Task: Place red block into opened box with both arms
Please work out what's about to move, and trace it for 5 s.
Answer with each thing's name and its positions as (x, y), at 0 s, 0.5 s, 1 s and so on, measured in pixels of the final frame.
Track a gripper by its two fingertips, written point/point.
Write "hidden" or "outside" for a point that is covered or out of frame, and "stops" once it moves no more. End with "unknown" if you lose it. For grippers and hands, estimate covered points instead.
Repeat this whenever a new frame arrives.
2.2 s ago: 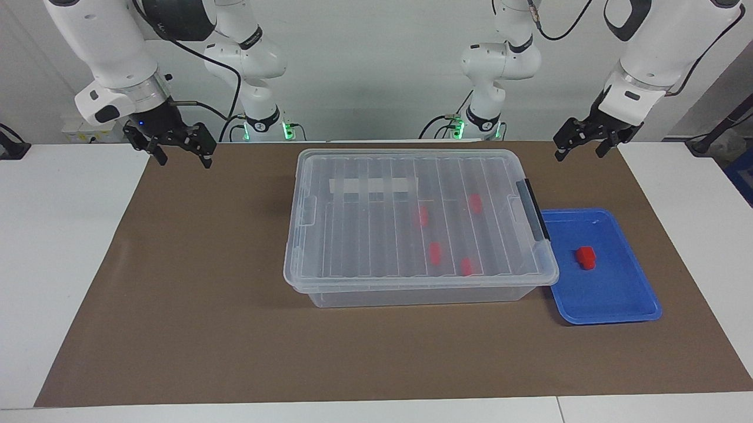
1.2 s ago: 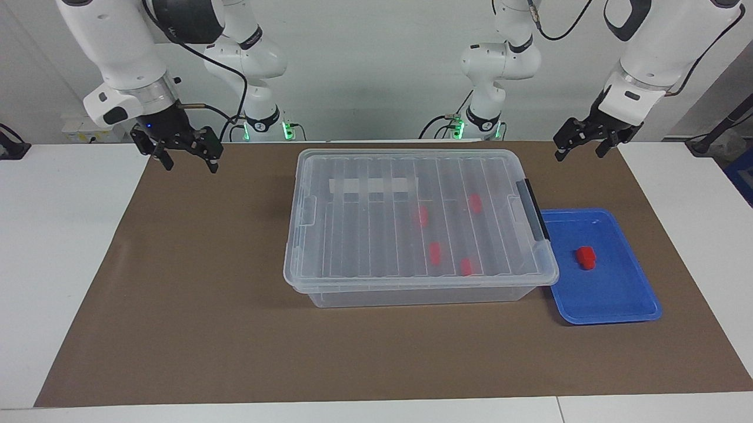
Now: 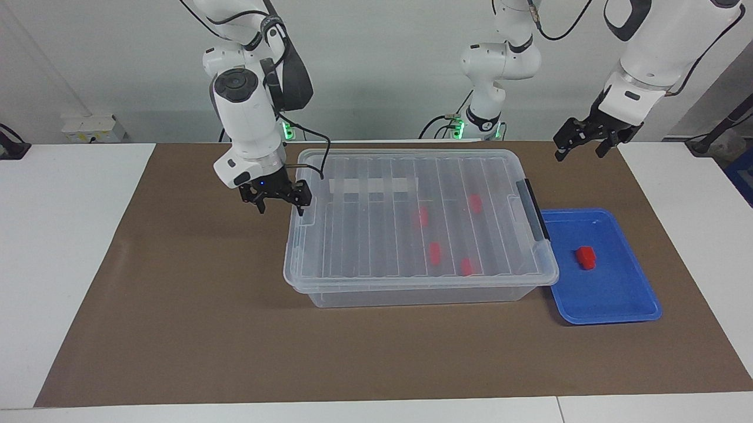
clear plastic lid: (416, 216) (410, 216) (371, 216) (342, 216) (322, 216) (315, 216) stops
robot's left gripper: (562, 157)/(600, 153) (562, 157)/(600, 153) (562, 157)/(600, 153) (562, 157)/(600, 153) (561, 157)/(599, 154) (595, 190)/(632, 189) (572, 228)/(608, 230) (576, 245)/(609, 247) (571, 250)/(603, 250) stops
robot's right gripper: (264, 211)/(300, 214) (257, 211)/(292, 213) (218, 219)/(254, 217) (190, 222)/(228, 218) (166, 223)/(204, 217) (163, 223)/(202, 217) (173, 199)/(214, 198) (198, 170)/(239, 176) (183, 169)/(225, 174) (175, 169)/(216, 174) (169, 167)/(211, 171)

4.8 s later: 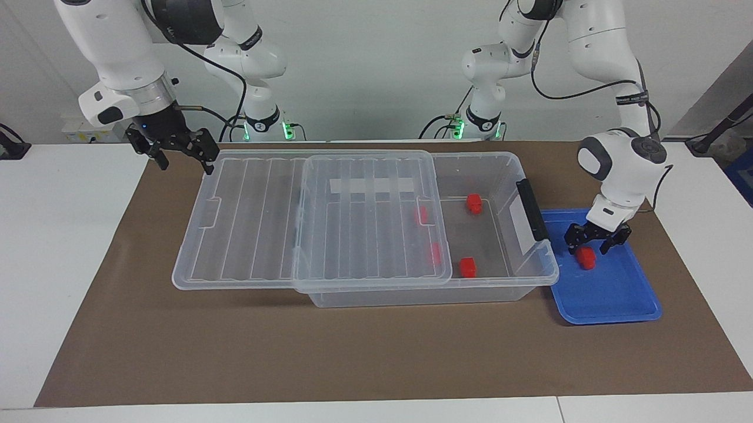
red block: (586, 257) (586, 257) (587, 258) (588, 258) (600, 239) (594, 199) (542, 201) (507, 212) (473, 225) (459, 237) (460, 237)
robot's left gripper: (574, 252)/(603, 252) (576, 254)/(604, 254) (581, 257)/(598, 256) (583, 257)/(595, 257) (597, 239)/(610, 239) (595, 197)/(608, 195) (527, 202)/(539, 200) (477, 222)/(488, 220) (466, 227)/(476, 225) (454, 238)/(465, 236) (458, 237)/(469, 235)
robot's right gripper: (167, 167)/(209, 172) (170, 167)/(212, 171) (168, 167)/(210, 171) (168, 167)/(210, 171) (168, 167)/(210, 171) (168, 167)/(210, 171) (166, 169)/(208, 174) (162, 188)/(188, 193) (170, 204)/(170, 204) (172, 215)/(173, 215) (177, 216)/(177, 216)

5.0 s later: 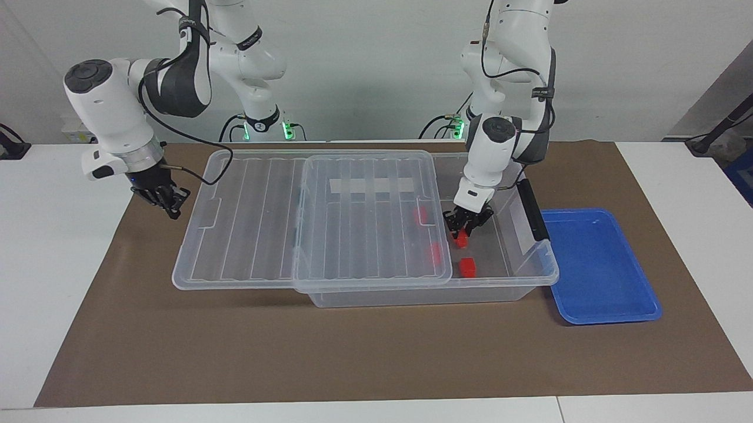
clear plastic lid: (315, 216) (315, 216) (315, 216) (319, 216) (330, 216) (350, 216) (383, 216) (404, 216) (408, 216) stops
robot's left gripper: (457, 237)/(468, 235) (460, 237)/(474, 234) (470, 225)/(500, 217) (540, 178)/(576, 171) (592, 171)/(631, 167) (585, 184)/(624, 181) (578, 179)/(615, 177) (593, 140)/(633, 139) (582, 156)/(621, 156) (584, 157)/(624, 156) (576, 168)/(616, 169)
robot's right gripper: (176, 216)/(177, 216) (179, 216)/(180, 216) (180, 216)/(181, 216) (182, 217)/(182, 217) (198, 219)/(199, 219) (225, 222)/(226, 222) (255, 221)/(256, 221) (280, 217)/(281, 217) (280, 218)/(281, 218) stops

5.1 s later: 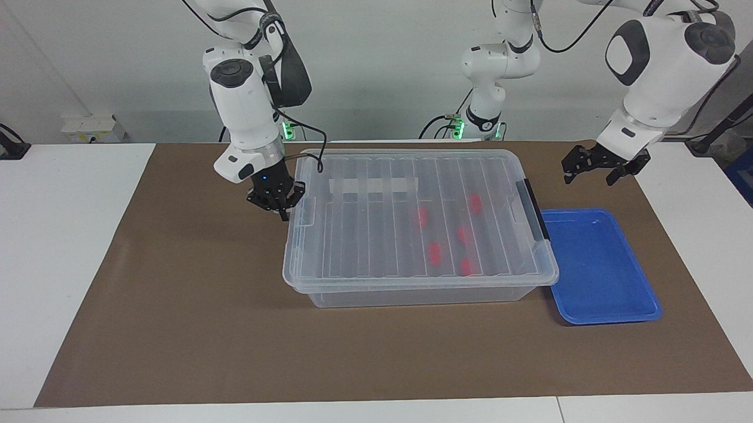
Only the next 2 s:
robot's right gripper: (286, 218)/(286, 218) (251, 218)/(260, 218) (183, 188)/(222, 192) (175, 170)/(217, 173) (186, 169)/(226, 173)

